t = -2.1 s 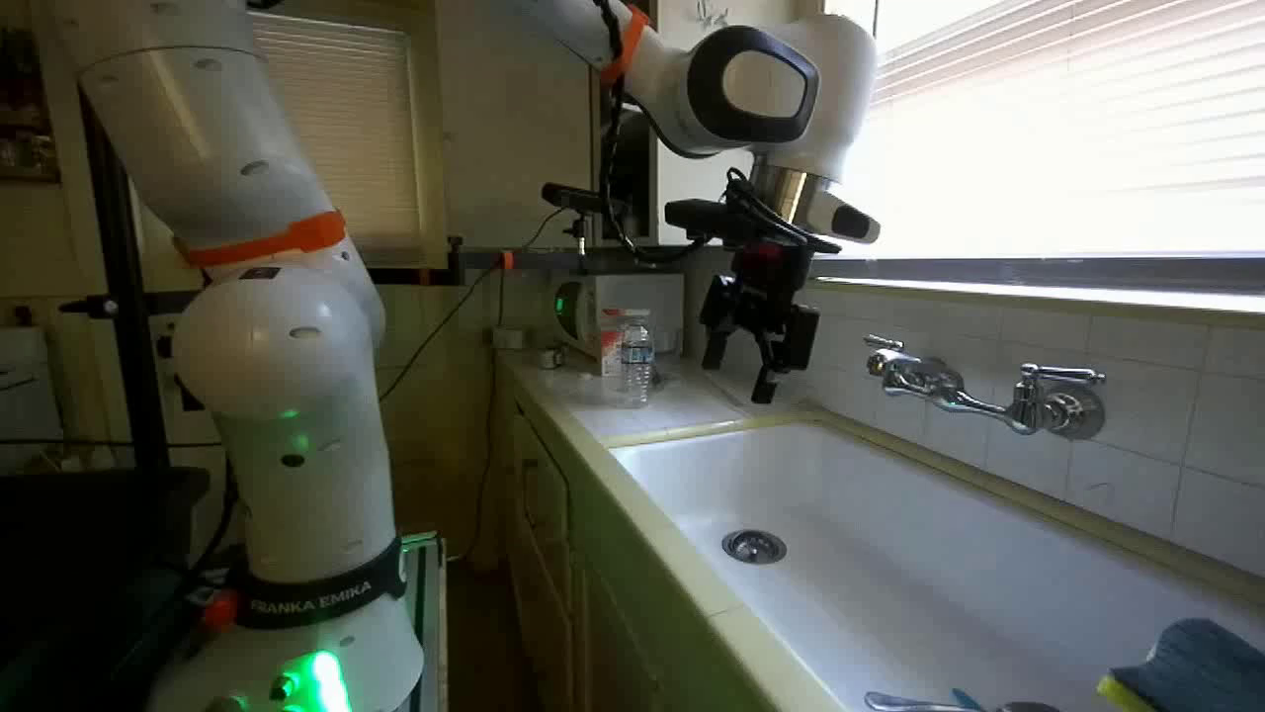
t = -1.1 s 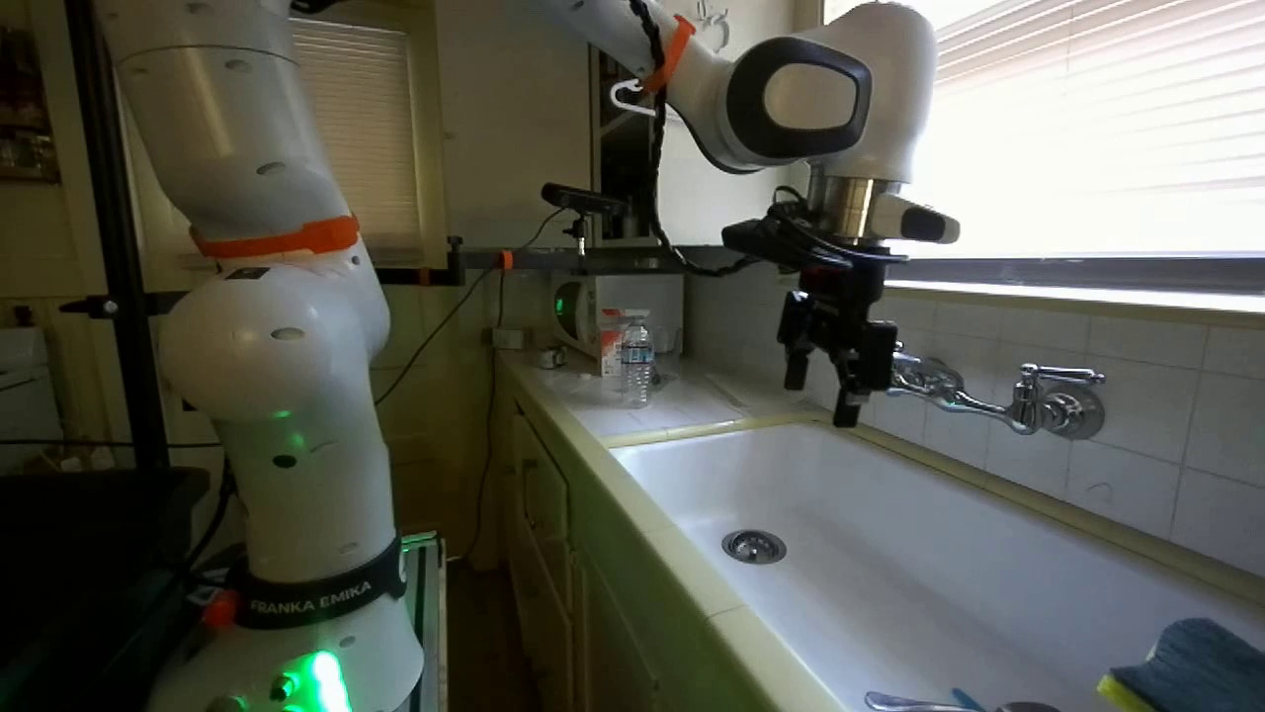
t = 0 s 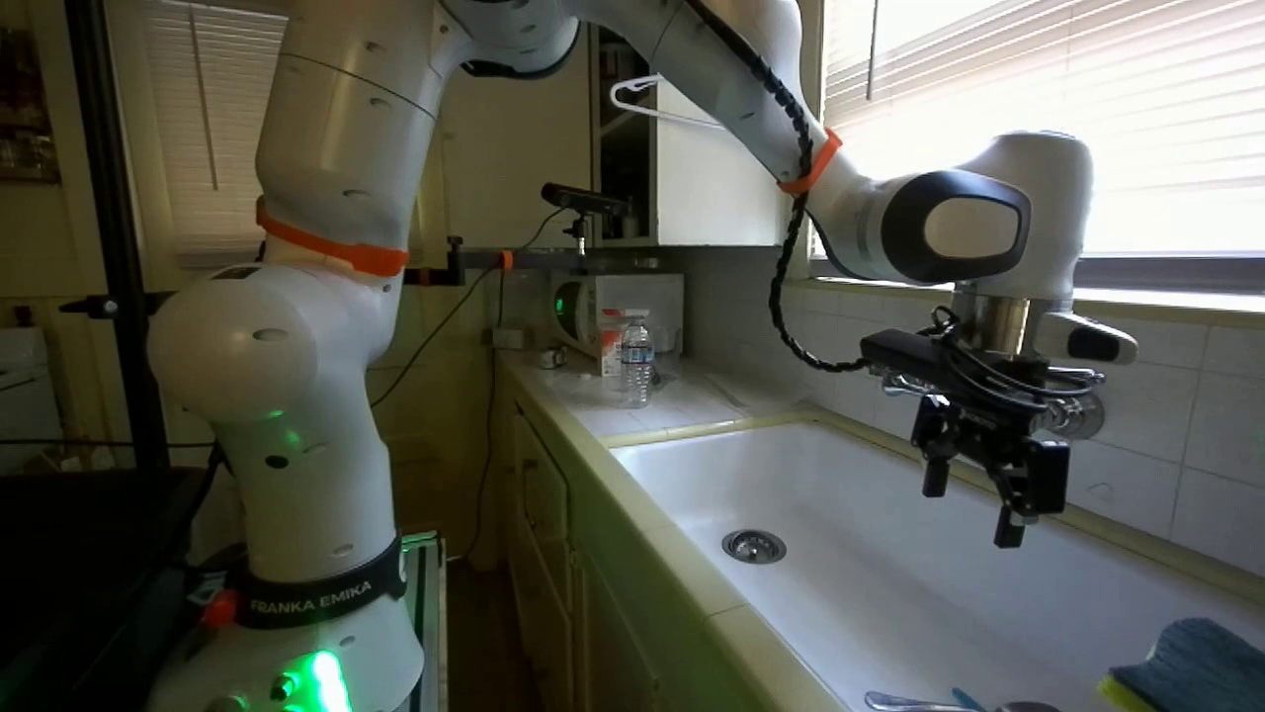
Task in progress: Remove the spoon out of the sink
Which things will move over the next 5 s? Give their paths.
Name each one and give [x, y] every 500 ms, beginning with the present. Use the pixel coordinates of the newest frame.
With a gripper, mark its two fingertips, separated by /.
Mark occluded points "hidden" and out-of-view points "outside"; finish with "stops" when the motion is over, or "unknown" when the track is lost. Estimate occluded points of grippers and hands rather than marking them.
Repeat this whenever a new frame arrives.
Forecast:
gripper: [1005, 545]/[935, 499] [1056, 552]/[975, 513] [1081, 602]/[989, 558] [1114, 642]/[1005, 595] [1109, 671]/[1001, 623] [1100, 693]/[995, 643] [1095, 693]/[992, 647] [1071, 677]/[973, 642] [1063, 683]/[968, 652] [1082, 705]/[984, 672] outside/[987, 678]

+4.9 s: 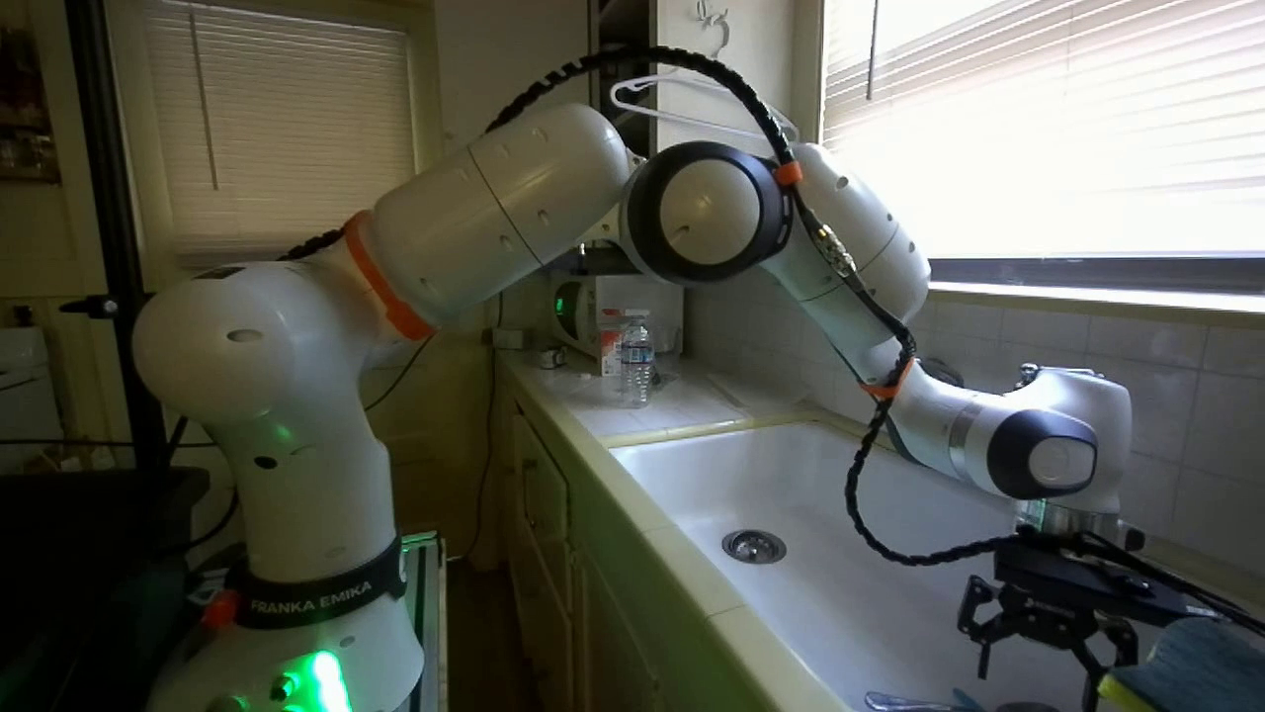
metal spoon: [963, 706] [963, 706] [955, 704] [942, 698] [943, 696] [963, 688] [985, 678] [982, 676] stops
gripper: outside/[987, 677] outside/[981, 683] outside/[983, 699] outside/[1007, 707] [1032, 701]/[1014, 694] [1065, 686]/[1046, 679] [1107, 644]/[1087, 638] [1112, 619]/[1083, 611] [1093, 636]/[1022, 608] [1088, 638]/[1006, 603] [1061, 655]/[994, 610]

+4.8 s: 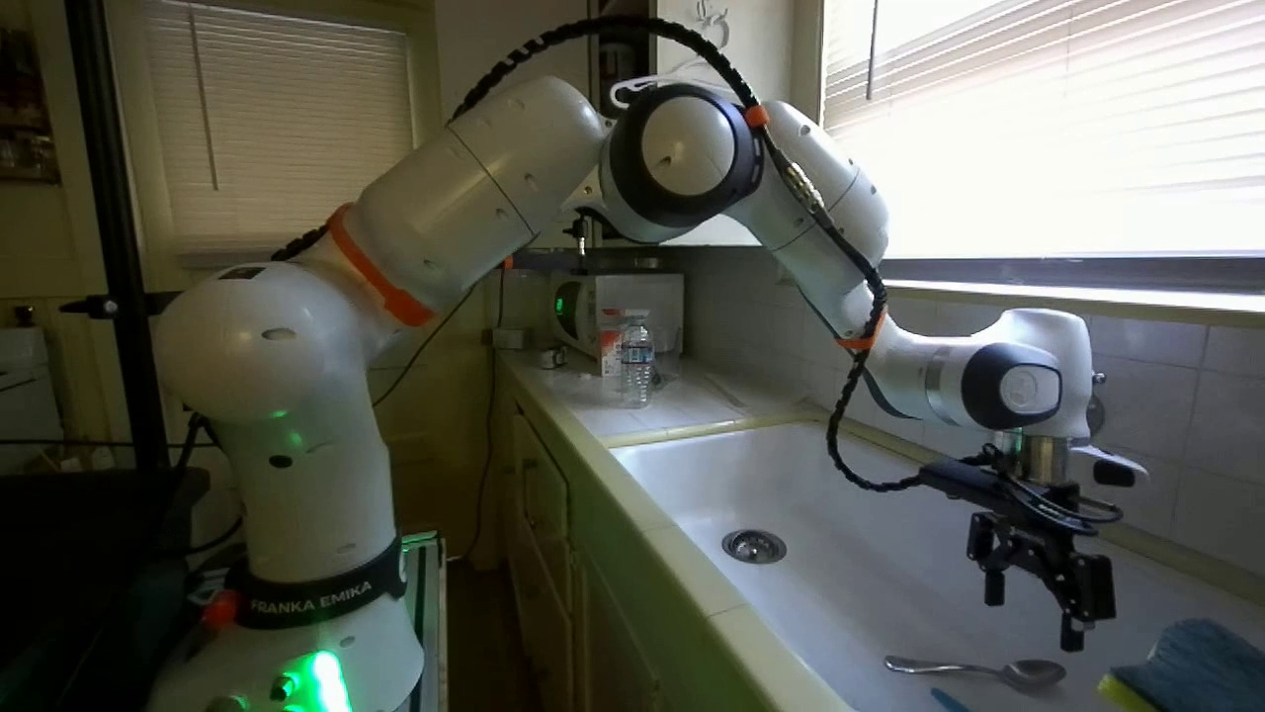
gripper: [1072, 647]/[998, 607] [1065, 671]/[1004, 622] [1071, 691]/[1012, 640] [1060, 696]/[1023, 663] [1057, 688]/[1030, 664] [1066, 696]/[1025, 659] [1073, 700]/[1012, 642] [1072, 695]/[1007, 635] [1059, 686]/[1019, 649] [1051, 677]/[1024, 652] [1044, 678]/[1018, 654]

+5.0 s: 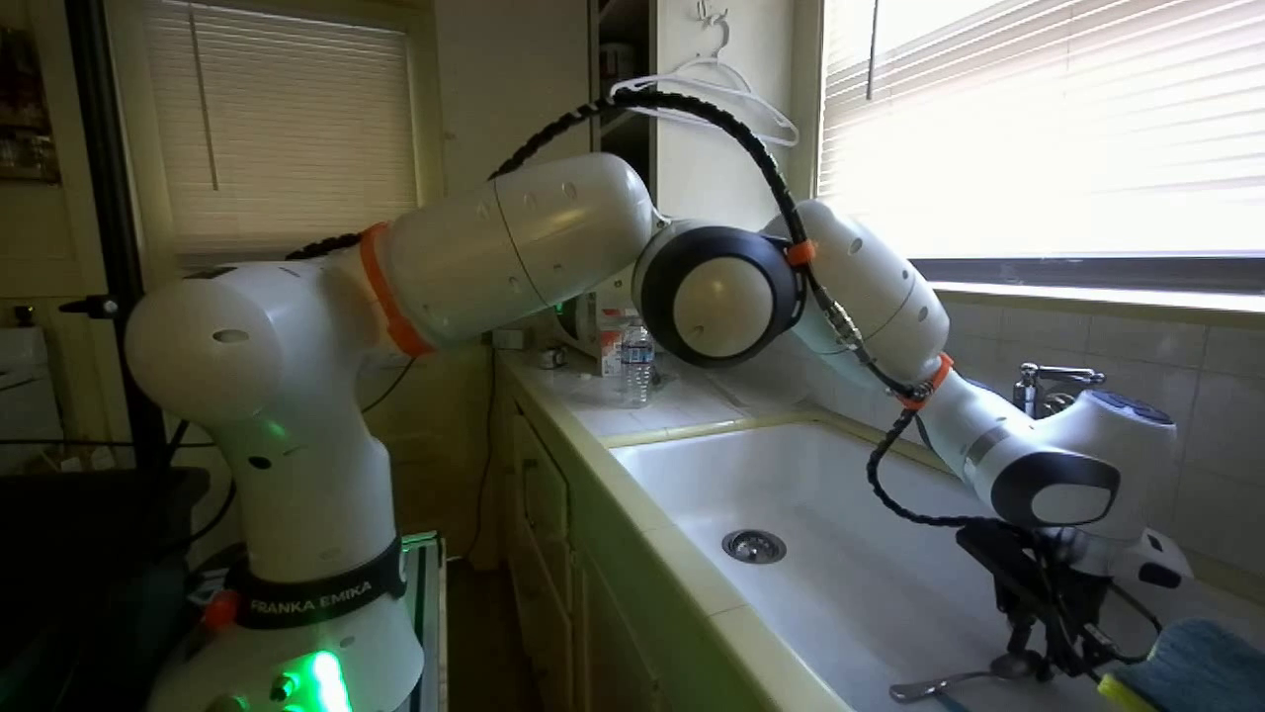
metal spoon: [965, 678] [957, 680] [951, 680] [951, 680] [951, 680] [949, 680] [954, 687] [957, 690] [965, 693] [982, 686] [1009, 654]
gripper: [1044, 678]/[1018, 654] [1038, 692]/[1003, 655] [1053, 696]/[990, 635] [1025, 701]/[960, 641] [1009, 709]/[948, 650] [982, 700]/[956, 675] [971, 694]/[964, 688] [991, 708]/[958, 675] [994, 705]/[981, 693] [994, 699]/[988, 693] [1036, 655]/[1029, 649]

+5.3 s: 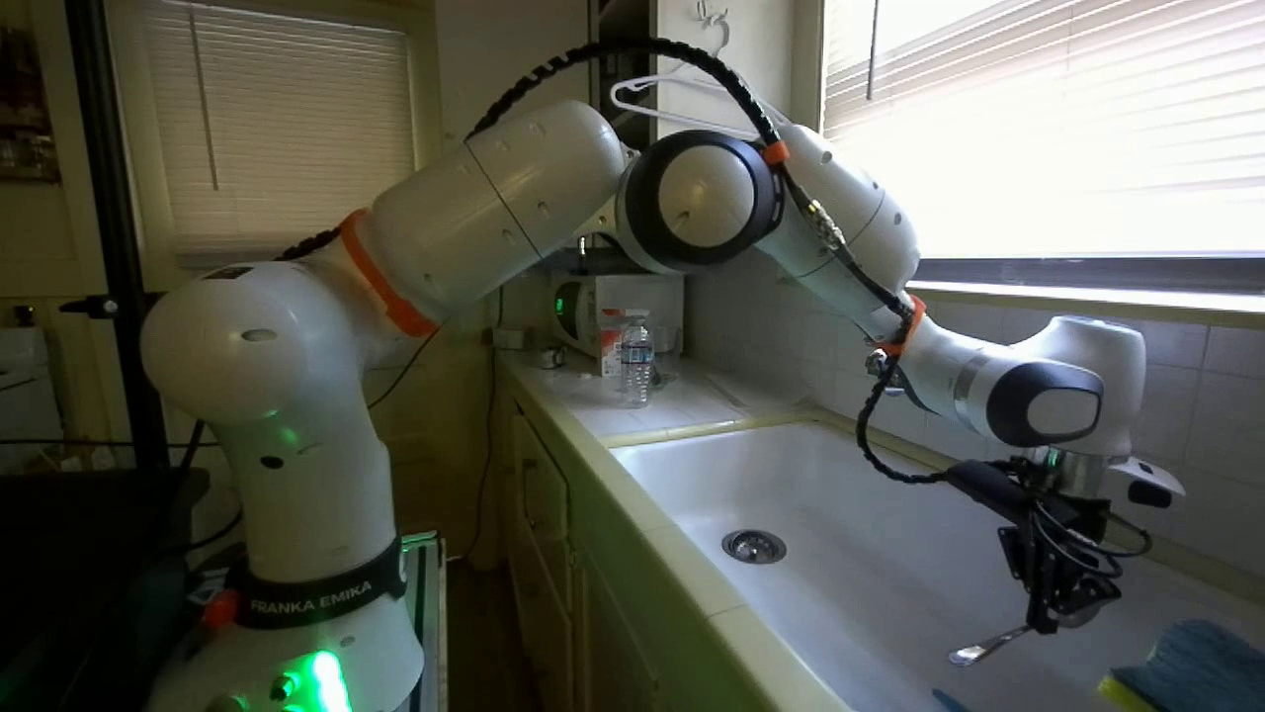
metal spoon: [1026, 631] [1031, 603] [1030, 608] [1031, 608] [1044, 590] [1075, 547] [1091, 502] [1103, 488] [1126, 476] [1155, 463] [1184, 450]
gripper: [1046, 631]/[1039, 626] [1049, 600]/[1044, 596] [1051, 608]/[1046, 603] [1045, 619]/[1041, 613] [1059, 593]/[1055, 588] [1090, 553]/[1087, 549] [1104, 507]/[1102, 502] [1124, 491]/[1122, 486] [1120, 491]/[1119, 486] [1124, 490]/[1122, 485] [1195, 461]/[1192, 456]

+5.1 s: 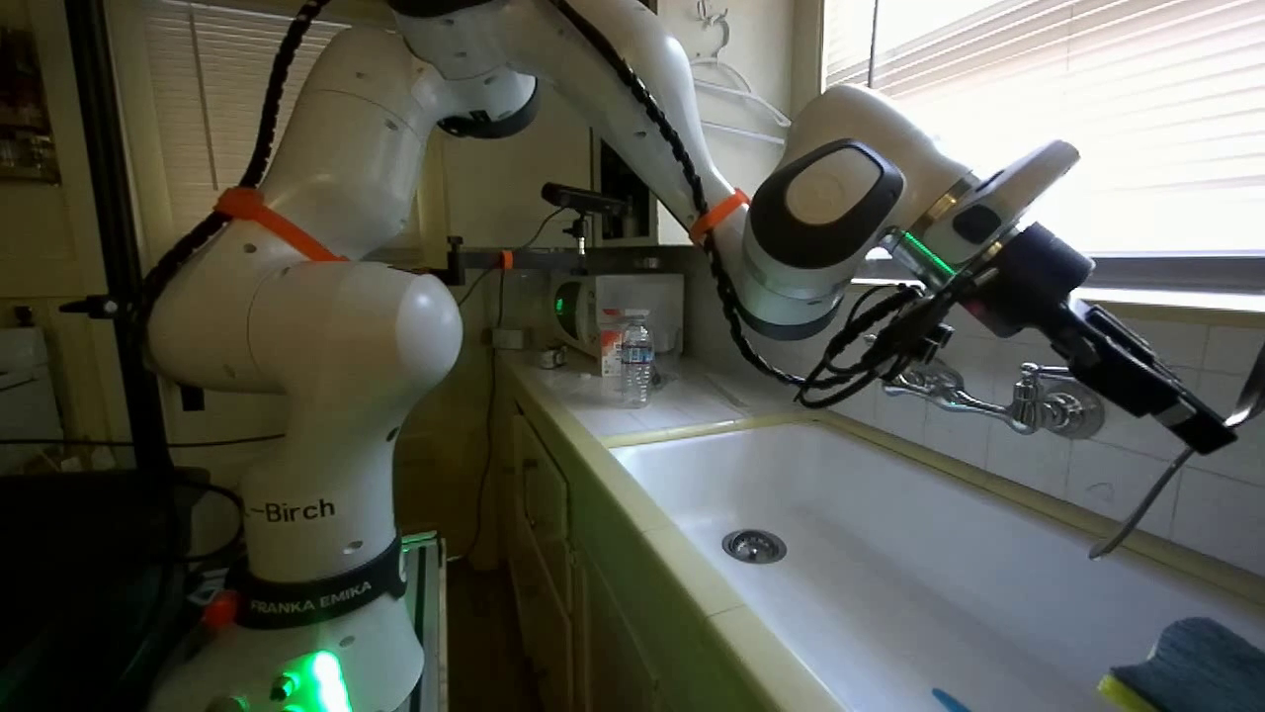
metal spoon: [1192, 447] [1242, 430] [1257, 485] hidden hidden hidden hidden hidden hidden hidden hidden
gripper: [1212, 451]/[1209, 447] outside outside outside outside outside outside outside outside outside/[1212, 409] [1144, 503]/[1099, 459]

